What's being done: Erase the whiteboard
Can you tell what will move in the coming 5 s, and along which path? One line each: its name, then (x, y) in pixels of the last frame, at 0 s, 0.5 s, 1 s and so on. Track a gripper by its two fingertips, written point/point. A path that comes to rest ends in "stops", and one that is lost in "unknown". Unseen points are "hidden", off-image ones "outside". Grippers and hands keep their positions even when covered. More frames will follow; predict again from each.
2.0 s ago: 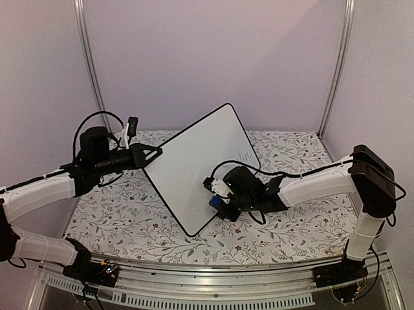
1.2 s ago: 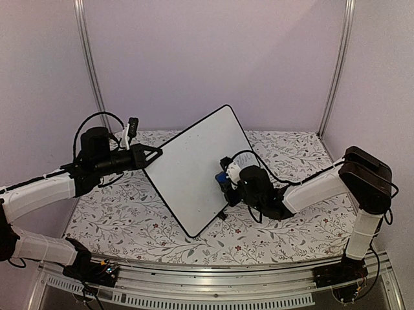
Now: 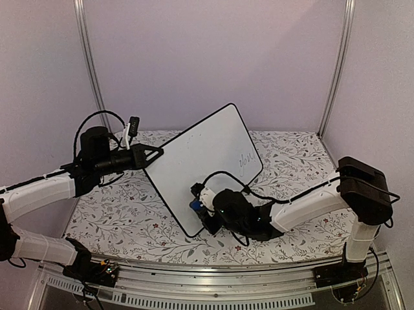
blue eraser: (198, 208) (214, 197) (218, 195) (202, 210) (191, 215) (202, 215) (232, 177) (240, 174) (243, 178) (243, 173) (243, 167)
robot's right gripper: (198, 211)/(202, 207) (219, 197)/(223, 194) (220, 195)/(224, 192) (201, 215)/(206, 211) (190, 220)/(194, 215) (204, 221)/(208, 217) (234, 175)/(238, 172) (241, 171)/(245, 168) (243, 185)/(246, 183) (245, 188)/(249, 186) (241, 170)/(245, 168)

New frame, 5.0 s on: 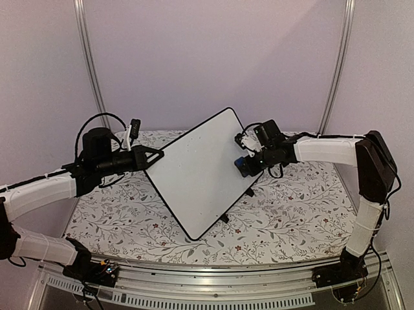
blue eraser: (242, 166) (250, 182) (250, 180) (250, 177) (250, 175) (250, 168) (254, 176) (249, 164) (252, 170) (249, 163) (253, 167)
robot's right gripper: (241, 169)/(245, 167) (249, 186)/(253, 184) (246, 172)/(249, 170) (250, 184)/(254, 182) (249, 178)/(253, 175) (244, 164)/(248, 162) (255, 185)/(258, 182) (245, 162)/(248, 159) (250, 174)/(254, 172) (249, 171)/(252, 168) (249, 167)/(253, 165)

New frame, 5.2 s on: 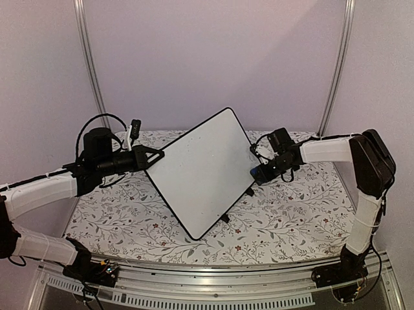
blue eraser: (257, 175) (255, 169) (254, 161) (261, 171) (255, 153) (258, 167) (253, 145) (258, 159) (261, 167) (256, 163) (262, 177)
robot's right gripper: (255, 178)/(258, 176) (252, 168)/(256, 166) (252, 165)/(256, 163) (259, 175)/(263, 173) (253, 156)/(256, 154) (257, 175)/(261, 174) (250, 149)/(254, 147) (259, 169)/(262, 168) (259, 173)/(263, 172) (252, 162)/(256, 161) (260, 183)/(263, 182)

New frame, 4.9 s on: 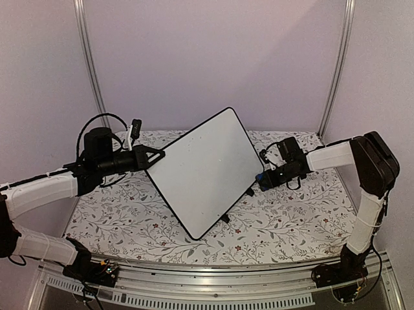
blue eraser: (262, 181) (261, 162) (268, 161) (275, 169) (278, 176) (276, 177) stops
robot's right gripper: (260, 184)/(263, 182) (256, 162)/(259, 161) (266, 158)/(270, 157) (273, 172)/(278, 171) (276, 178)/(282, 177) (273, 178)/(279, 178) (271, 179)/(277, 178) (269, 179)/(275, 177) (265, 181)/(274, 179) (265, 180)/(278, 177) (275, 172)/(288, 170)

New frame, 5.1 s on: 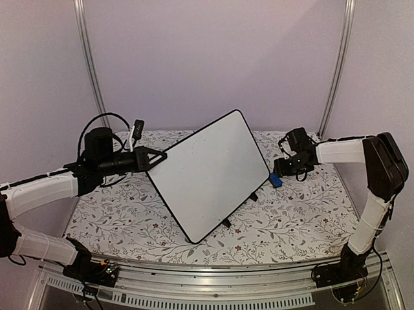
whiteboard: (207, 174) (207, 174) (207, 174) (207, 174) (207, 175) (206, 175) (205, 175) (205, 176) (205, 175) (203, 165) (202, 152)
blue eraser: (275, 180) (276, 180) (282, 176) hidden hidden hidden hidden hidden hidden hidden (285, 174)
robot's left gripper: (166, 156)/(166, 156) (166, 156)/(166, 156) (166, 156)/(166, 156) (166, 156)/(166, 156) (166, 156)/(166, 156) (166, 158)/(170, 158) (163, 156)/(170, 155) (158, 152)/(166, 150) (157, 151)/(165, 149) (129, 137)/(142, 131) (124, 138)/(138, 131)
robot's right gripper: (274, 172)/(287, 170) (270, 179)/(283, 177) (276, 181)/(290, 178) (285, 179)/(299, 177) (269, 180)/(282, 177) (260, 196)/(271, 191) (255, 199)/(263, 193) (252, 201)/(258, 196) (253, 200)/(255, 199) (253, 199)/(255, 198) (244, 184)/(247, 184)

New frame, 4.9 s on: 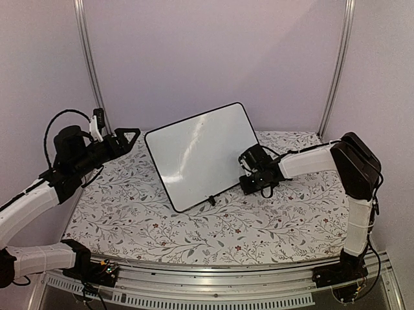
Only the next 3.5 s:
whiteboard: (201, 154) (208, 134) (217, 124) (218, 122) stops
robot's left gripper: (124, 138)/(139, 131) (124, 138)/(138, 131) (124, 138)/(137, 130) (124, 138)/(137, 130) (124, 138)/(137, 130) (125, 139)/(138, 131) (124, 143)/(138, 134) (115, 144)/(132, 138)
robot's right gripper: (246, 186)/(248, 186) (240, 168)/(242, 168) (242, 156)/(244, 156) (243, 154)/(245, 155) (241, 154)/(248, 155) (248, 163)/(257, 164) (244, 161)/(266, 161) (272, 137)/(294, 136)

